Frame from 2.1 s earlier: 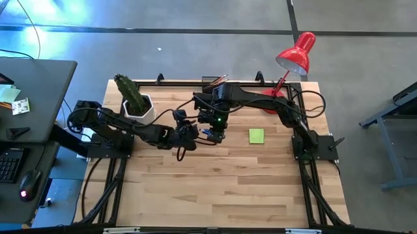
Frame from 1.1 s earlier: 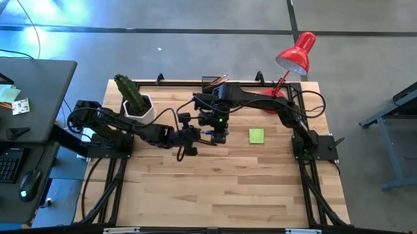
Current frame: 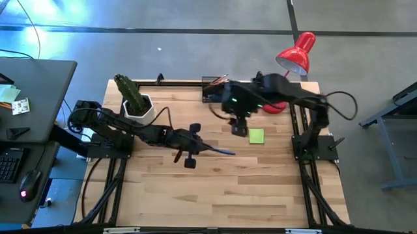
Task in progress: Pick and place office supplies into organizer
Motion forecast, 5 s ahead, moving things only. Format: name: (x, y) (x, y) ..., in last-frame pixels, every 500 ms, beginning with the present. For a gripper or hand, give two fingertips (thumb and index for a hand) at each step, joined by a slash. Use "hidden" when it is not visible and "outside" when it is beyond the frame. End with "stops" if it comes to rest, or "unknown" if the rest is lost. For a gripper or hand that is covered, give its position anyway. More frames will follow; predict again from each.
blue-handled scissors: (220, 150) (209, 143) (199, 137) (192, 135) (195, 135) (198, 133) (199, 133) (201, 130) (206, 114) (212, 91) (216, 77)
robot's left gripper: (209, 147)/(209, 147) (215, 156)/(215, 156) (202, 147)/(202, 147) (194, 143)/(194, 143) (195, 143)/(195, 143) (200, 141)/(200, 141) (200, 142)/(200, 142) (204, 134)/(203, 142) (197, 114)/(204, 127) (194, 112)/(200, 122) (195, 114)/(200, 122)
robot's right gripper: (229, 124)/(229, 115) (232, 140)/(234, 128) (231, 148)/(233, 135) (209, 156)/(212, 143) (214, 148)/(216, 136) (204, 142)/(205, 131) (203, 136)/(203, 134) (203, 127)/(203, 127) (207, 117)/(207, 116) (213, 87)/(213, 87) (216, 74)/(216, 74)

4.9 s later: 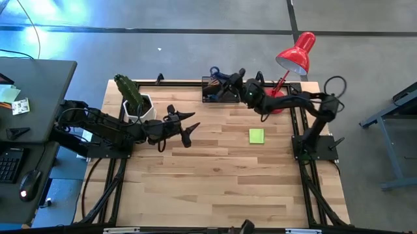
robot's right gripper: (216, 74)/(216, 74) (215, 75)/(215, 75) (216, 72)/(217, 72) (215, 77)/(215, 76) (213, 80)/(215, 78) (212, 81)/(215, 77) (221, 95)/(223, 91) (245, 123)/(247, 119) (258, 136)/(261, 132) (262, 142)/(266, 139) (263, 139)/(267, 138)

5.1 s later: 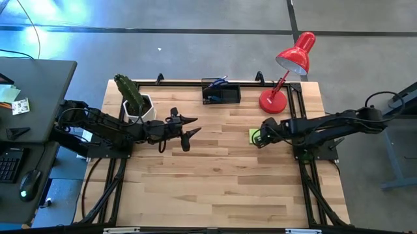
green sticky note pad: (257, 136) (256, 136) (248, 134) (240, 122) (234, 103) (230, 91) (229, 92) (231, 95) (231, 94) hidden hidden
robot's right gripper: (261, 139)/(265, 137) (261, 139)/(264, 137) (257, 137)/(258, 136) (245, 115)/(245, 115) (240, 98)/(240, 98) (237, 89)/(237, 89) (233, 93)/(234, 92) (235, 96)/(239, 95) (230, 103)/(233, 100) (220, 111)/(223, 109) (214, 104)/(217, 102)

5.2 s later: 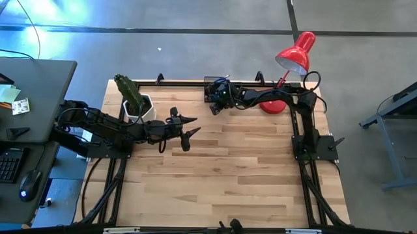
robot's left gripper: (197, 119)/(201, 128) (198, 124)/(201, 132) (182, 131)/(182, 138) (166, 134)/(166, 136) (160, 136)/(160, 136) (160, 139)/(160, 140) (158, 140)/(158, 140) (164, 138)/(164, 138) stops
robot's right gripper: (213, 105)/(216, 103) (217, 113)/(219, 109) (239, 128)/(240, 124) (252, 126)/(253, 122) (256, 128)/(257, 123) (262, 131)/(262, 126) (262, 133)/(262, 128) (261, 133)/(262, 128) (261, 132)/(261, 132) stops

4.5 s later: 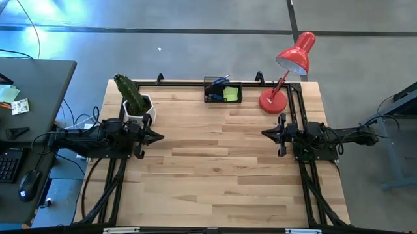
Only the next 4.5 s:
human hand: outside outside outside outside outside (1, 210)/(7, 208) (15, 182)/(27, 180) (20, 175)/(33, 173) stops

